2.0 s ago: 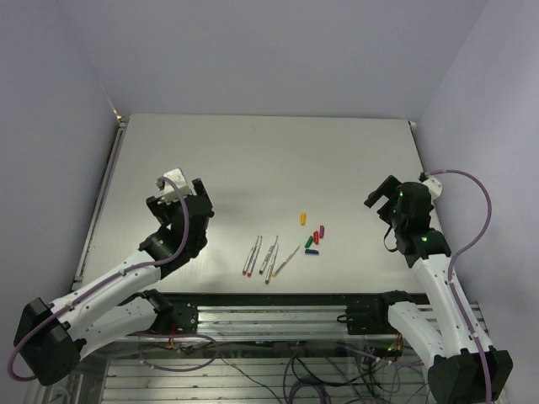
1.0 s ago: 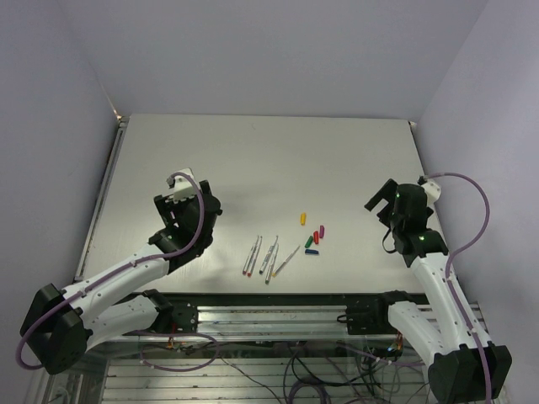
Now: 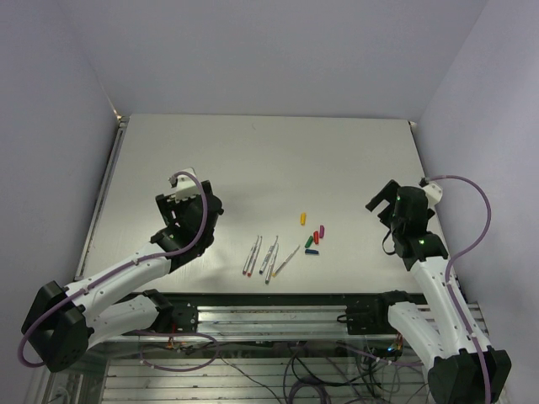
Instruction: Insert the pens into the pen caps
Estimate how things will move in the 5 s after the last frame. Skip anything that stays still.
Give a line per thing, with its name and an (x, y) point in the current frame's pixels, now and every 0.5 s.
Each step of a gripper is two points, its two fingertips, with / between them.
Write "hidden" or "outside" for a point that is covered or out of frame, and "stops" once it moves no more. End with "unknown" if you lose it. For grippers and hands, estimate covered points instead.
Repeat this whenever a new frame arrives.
robot's left gripper: (170, 200)/(198, 192) (172, 198)/(201, 191) (171, 198)/(200, 192) (186, 194)/(215, 192) (199, 203)/(227, 201) (213, 210)/(239, 210) (219, 221)/(243, 224) (220, 232)/(241, 235) (222, 231)/(244, 235) (224, 239)/(245, 244) (228, 244)/(248, 250)
robot's right gripper: (374, 198)/(399, 217) (372, 199)/(398, 217) (373, 198)/(398, 216) (373, 195)/(398, 212) (358, 200)/(382, 215) (324, 201)/(351, 208) (314, 201)/(344, 207) (327, 205)/(349, 212) (340, 199)/(346, 201) (346, 198)/(357, 202) (348, 199)/(357, 203)

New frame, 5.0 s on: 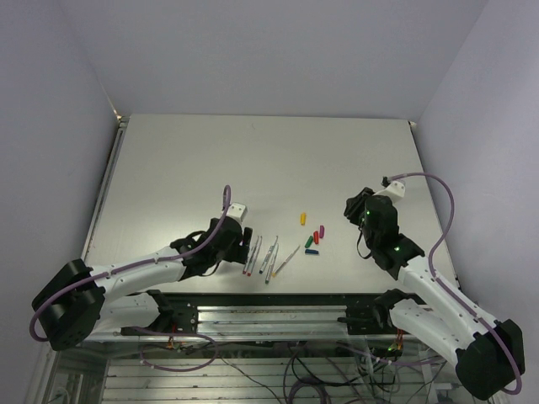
white pen with purple end: (251, 255) (251, 255) (251, 255) (251, 255) hidden hidden hidden (247, 252) (245, 252) (249, 240) (250, 238)
robot's left gripper: (228, 244)/(248, 250) (230, 251)/(249, 258) (231, 255)/(249, 262) (233, 254)/(250, 261) (236, 254)/(246, 258) (241, 252)/(249, 254) (242, 253)/(246, 254) (246, 254)/(246, 254) (245, 251)/(245, 251) (249, 242)/(249, 242) (250, 240)/(250, 240)
robot's right gripper: (349, 199)/(356, 202) (349, 200)/(356, 203) (348, 199)/(357, 204) (346, 198)/(359, 205) (346, 198)/(360, 204) (348, 199)/(362, 205) (350, 200)/(363, 206) (343, 213)/(352, 216) (326, 222)/(335, 224) (321, 227)/(329, 228) (320, 226)/(328, 226)

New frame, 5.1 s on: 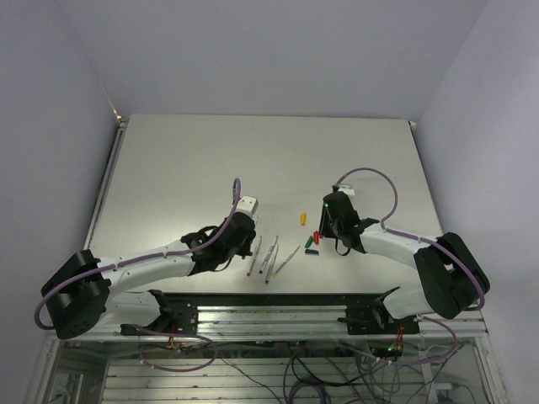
white pen with purple end: (250, 237) (250, 238) (249, 239) (260, 228) (284, 208) (290, 199) stops
purple pen cap: (322, 231) hidden hidden hidden (307, 163) (302, 164) (302, 163) (300, 164) (300, 167) (299, 169) (297, 172)
robot's left gripper: (251, 240)/(251, 240) (250, 241)/(250, 241) (249, 242)/(249, 242) (259, 229)/(259, 229) (284, 211)/(284, 211) (291, 203)/(291, 203) stops
robot's right gripper: (320, 226)/(328, 227) (322, 229)/(327, 230) (324, 228)/(327, 229) (320, 195)/(323, 196) (307, 161)/(310, 160) (302, 160)/(304, 159) (302, 160)/(304, 159) (301, 161)/(302, 161) (300, 164)/(302, 163) stops

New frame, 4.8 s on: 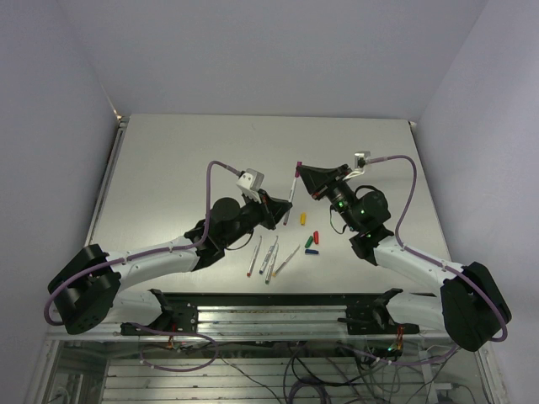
white pen with purple end: (291, 200) (290, 200) (287, 200) (275, 171) (252, 173) (240, 197) (239, 205) (239, 205) (239, 205) hidden (239, 205)
purple pen cap: (298, 169) (294, 177) (291, 179) (274, 150) (251, 155) hidden hidden hidden (241, 189) stops
robot's left gripper: (291, 204)/(291, 204) (290, 201)/(290, 201) (288, 202)/(288, 202) (274, 171)/(274, 171) (256, 174)/(256, 174) (240, 198)/(240, 198) (236, 205)/(242, 206) (228, 197)/(249, 199) (229, 212)/(246, 214) (243, 239)/(258, 245) (247, 252)/(260, 257)
robot's right gripper: (299, 166)/(300, 166) (294, 174)/(296, 173) (291, 177)/(293, 177) (282, 204)/(282, 204) (294, 190)/(310, 190) (308, 190)/(329, 197) (319, 189)/(340, 197) (320, 190)/(340, 198) (325, 198)/(342, 205) (326, 201)/(340, 206) (325, 202)/(339, 207)

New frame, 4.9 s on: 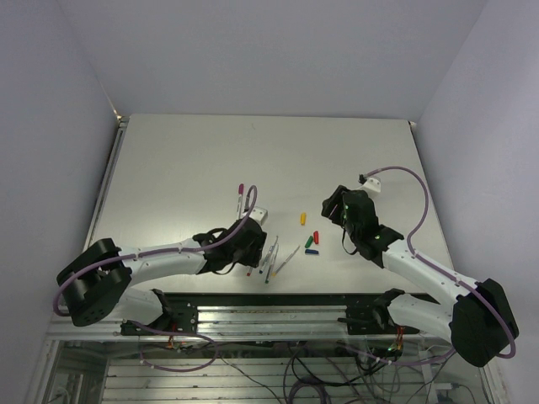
white pen with red end: (254, 257) (253, 254) (252, 250) (251, 247) (256, 239) (260, 233) (260, 233) (262, 231) (279, 220) (291, 213) (294, 210)
red pen cap: (316, 237) (316, 237) (316, 237) (316, 237) (316, 237) (316, 237) hidden hidden (308, 178) (305, 172) (303, 173)
robot's left gripper: (247, 251)/(261, 256) (245, 255)/(256, 259) (251, 256)/(251, 256) (250, 251)/(250, 251) (258, 240)/(258, 240) (259, 238)/(259, 238) (259, 238)/(259, 238) (260, 237)/(260, 237) (273, 227)/(273, 227) (291, 218)/(291, 218) (293, 215)/(293, 215)
robot's right gripper: (325, 201)/(339, 207) (323, 201)/(337, 206) (322, 202)/(335, 207) (318, 222)/(326, 224) (315, 232)/(322, 234) (314, 234)/(321, 235) (314, 235)/(318, 236) (319, 234)/(322, 234) (316, 188)/(319, 188) (301, 167)/(304, 167) (303, 168)/(305, 168)

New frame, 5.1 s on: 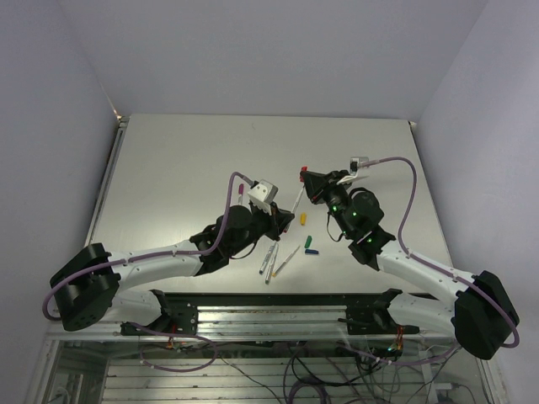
white pen with red end: (294, 210) (294, 209) (293, 207) (293, 206) (289, 206) (284, 206) (278, 208) (269, 203) hidden hidden hidden
red pen cap: (303, 174) (303, 174) (304, 174) (304, 175) (297, 182) (290, 186) (284, 188) (275, 183) hidden hidden hidden
robot's left gripper: (293, 215)/(293, 215) (293, 215)/(293, 215) (292, 212)/(292, 212) (292, 211)/(292, 211) (291, 208)/(291, 208) (284, 209)/(284, 209) (278, 210)/(278, 210) (268, 207)/(268, 207) (255, 211)/(255, 211) (251, 208)/(251, 208) (246, 207)/(257, 208)
robot's right gripper: (303, 171)/(306, 171) (305, 170)/(308, 170) (305, 171)/(307, 171) (304, 172)/(307, 172) (299, 178)/(301, 177) (289, 186)/(291, 186) (283, 190)/(285, 190) (289, 184)/(299, 183) (299, 191)/(311, 191) stops

